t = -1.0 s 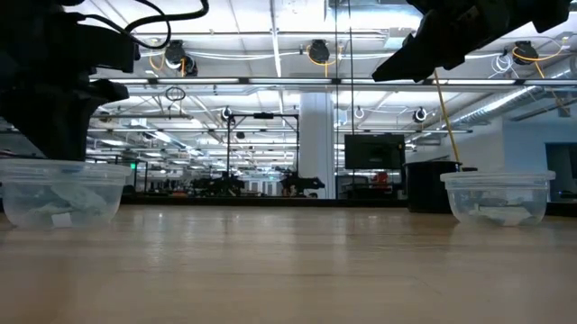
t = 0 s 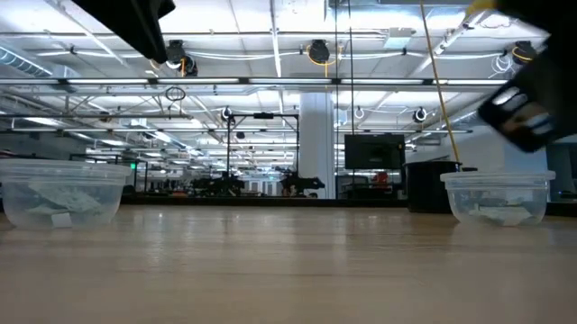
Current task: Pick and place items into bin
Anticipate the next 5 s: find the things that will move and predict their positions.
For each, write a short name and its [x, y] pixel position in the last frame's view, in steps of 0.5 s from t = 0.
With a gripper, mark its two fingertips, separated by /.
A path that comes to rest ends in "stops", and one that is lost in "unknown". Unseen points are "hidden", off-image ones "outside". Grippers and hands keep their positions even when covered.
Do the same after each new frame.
white paper packet: hidden hidden hidden [534, 182] [487, 173] [484, 201] stops
robot's left gripper: [164, 61]/[154, 57] [171, 60]/[161, 54] [173, 55]/[162, 48] [177, 52]/[167, 45] [190, 40]/[181, 32] [204, 29]/[198, 20] [165, 0]/outside [131, 17]/[126, 4] [123, 14]/[116, 1] [137, 49]/[132, 38] [139, 78]/[133, 68]
robot's right gripper: outside/[552, 145] outside outside [486, 120]/[485, 120] [480, 156]/[480, 156] [471, 160]/[466, 157] [443, 46]/[439, 48] [469, 30]/[463, 36] [466, 43]/[462, 48] [455, 79]/[452, 82] [454, 83]/[452, 85]

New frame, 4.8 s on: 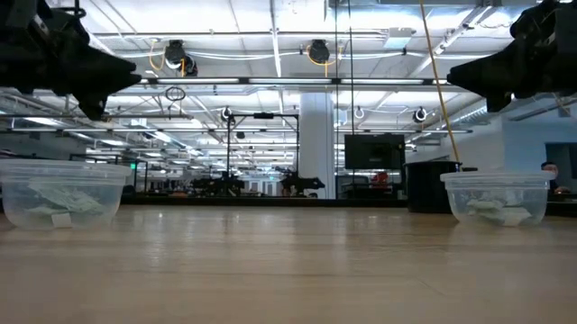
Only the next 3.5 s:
robot's left gripper: [140, 75]/[135, 65] [135, 83]/[127, 74] stops

